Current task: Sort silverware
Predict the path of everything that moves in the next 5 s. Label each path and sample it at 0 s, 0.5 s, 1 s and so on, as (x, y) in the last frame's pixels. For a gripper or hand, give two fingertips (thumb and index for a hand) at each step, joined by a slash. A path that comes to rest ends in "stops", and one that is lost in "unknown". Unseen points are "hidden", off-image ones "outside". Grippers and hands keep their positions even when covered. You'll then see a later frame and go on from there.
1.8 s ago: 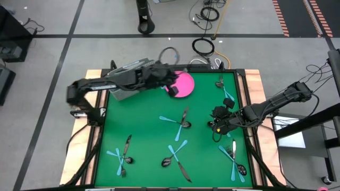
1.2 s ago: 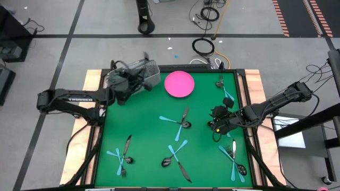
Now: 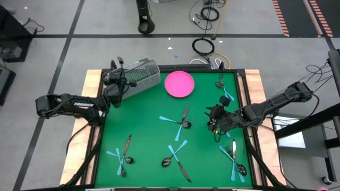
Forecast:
blue-handled fork: (123, 74) (123, 75) (123, 81) stops
robot's left gripper: (123, 70)/(124, 70) (123, 71)/(125, 71) (123, 71)/(127, 71) (135, 71)/(139, 73) (154, 93)/(156, 97) (159, 119)/(159, 123) (171, 128)/(170, 132) (174, 126)/(172, 130) (177, 119)/(176, 123) stops
robot's right gripper: (204, 112)/(206, 108) (204, 112)/(206, 108) (204, 112)/(206, 108) (204, 112)/(205, 108) (203, 112)/(205, 108) (203, 112)/(204, 109) (206, 138)/(206, 135) (223, 155)/(225, 153) (229, 142)/(231, 140) (226, 144)/(232, 141) (225, 148)/(231, 145)

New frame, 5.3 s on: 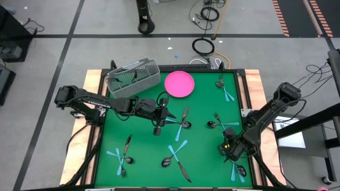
blue-handled fork: (236, 164) (236, 164) (230, 151) (225, 137) (220, 126) (215, 119) (212, 116) (212, 115) (212, 115) (211, 113) (194, 99)
blue-handled spoon: (233, 161) (233, 161) (230, 162) (227, 163) stops
robot's left gripper: (176, 118)/(175, 122) (176, 118)/(175, 122) (176, 118)/(176, 122) (177, 117)/(177, 121) (187, 112)/(186, 117) (193, 110)/(193, 115) (202, 106)/(204, 115) (206, 104)/(207, 113) (206, 106)/(207, 107) (206, 104)/(206, 104) (199, 93)/(199, 93)
robot's right gripper: (225, 149)/(231, 146) (228, 149)/(230, 148) (227, 144)/(228, 143) (218, 129)/(219, 128) (211, 113)/(213, 111) (207, 103)/(209, 101) (204, 103)/(206, 101) (204, 102)/(206, 100) (204, 102)/(206, 100) (201, 105)/(208, 98) (208, 112)/(214, 103)

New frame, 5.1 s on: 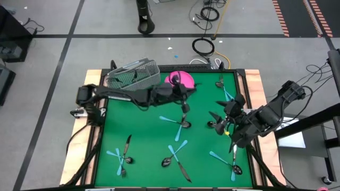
blue-handled fork: (190, 96) (160, 81) (136, 74) (129, 71) (128, 73) (129, 74) (129, 75) (131, 76) stops
robot's left gripper: (196, 89)/(196, 89) (163, 72)/(163, 72) (139, 69)/(139, 69) (132, 68)/(132, 68) (125, 68)/(125, 68) (126, 70)/(126, 70) (125, 70)/(127, 71) (128, 73)/(133, 74) (135, 74)/(139, 76) (136, 75)/(140, 78) (141, 82)/(144, 85)
robot's right gripper: (210, 111)/(216, 102) (210, 117)/(217, 109) (206, 121)/(211, 113) (204, 119)/(210, 112) (204, 119)/(210, 111) (204, 119)/(210, 111) (204, 119)/(209, 111) stops

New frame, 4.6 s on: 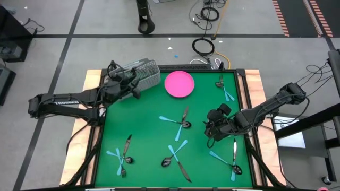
robot's left gripper: (136, 76)/(140, 78) (142, 84)/(145, 87) (145, 89)/(148, 92) (145, 89)/(148, 92) (145, 89)/(148, 92) (148, 89)/(150, 93) (158, 104)/(159, 108) stops
robot's right gripper: (204, 121)/(209, 114) (203, 121)/(209, 113) (202, 120)/(207, 112) (201, 118)/(206, 110) (201, 118)/(206, 110) (207, 118)/(212, 111) (218, 120)/(224, 114) (220, 120)/(226, 114) (218, 121)/(223, 116) (218, 122)/(222, 118) (219, 121)/(220, 120)

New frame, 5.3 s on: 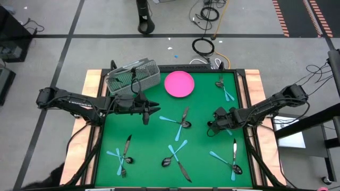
blue-handled fork: (223, 124) (219, 116) (211, 114) (203, 112) (196, 111) (194, 111) (194, 111) (194, 111) (194, 111) (193, 111) (190, 108)
hand on the left: outside (24, 123)/(29, 117) (25, 128)/(31, 122) (26, 134)/(33, 127) (33, 134)/(40, 129) (34, 133)/(41, 128) (33, 135)/(40, 130) (32, 137)/(40, 132) (23, 131)/(29, 126) (4, 109)/(8, 102) (16, 73)/(21, 65)
hand on the right: outside (28, 154)/(41, 157) outside outside outside (13, 188)/(17, 189) (17, 188)/(21, 189) (24, 185)/(29, 186) (27, 158)/(33, 161) (35, 124)/(41, 129) (55, 133)/(55, 143)
robot's left gripper: (159, 104)/(161, 108) (159, 104)/(161, 108) (159, 104)/(161, 108) (163, 105)/(164, 109) (178, 109)/(178, 113) (190, 111)/(190, 115) (193, 112)/(193, 117) (194, 109)/(194, 114) (194, 112)/(194, 113) (194, 112)/(194, 112) (193, 109)/(193, 109)
robot's right gripper: (219, 119)/(220, 119) (216, 111)/(216, 111) (214, 102)/(214, 102) (201, 104)/(201, 104) (194, 108)/(194, 108) (191, 110)/(191, 110) (191, 110)/(191, 110) (191, 110)/(191, 110) (191, 109)/(191, 109) (191, 110)/(191, 109) (194, 113)/(194, 107)

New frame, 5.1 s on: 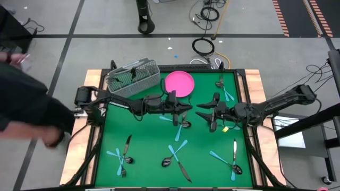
blue-handled fork: (190, 107) (158, 92) (139, 83) (127, 78) (127, 79) stops
hand on the right: (57, 133)/(55, 143) (70, 65)/(74, 70) (105, 60)/(105, 67) (126, 58)/(124, 66) outside outside (256, 8)/(251, 11) (312, 6)/(306, 9) outside outside outside
robot's left gripper: (192, 107)/(192, 107) (165, 85)/(165, 85) (132, 75)/(133, 75) (125, 75)/(125, 75) (123, 78)/(123, 78) (123, 78)/(124, 78) (123, 75)/(127, 76) (146, 81)/(148, 83) (166, 90)/(168, 93) (172, 107)/(174, 110) (171, 99)/(173, 102)
robot's right gripper: (196, 112)/(197, 106) (198, 113)/(198, 107) (197, 114)/(198, 108) (197, 113)/(198, 107) (197, 113)/(198, 107) (197, 113)/(198, 107) (197, 113)/(198, 108) (197, 113)/(198, 108) (198, 111)/(199, 106) (201, 105)/(204, 101) (222, 84)/(227, 82)

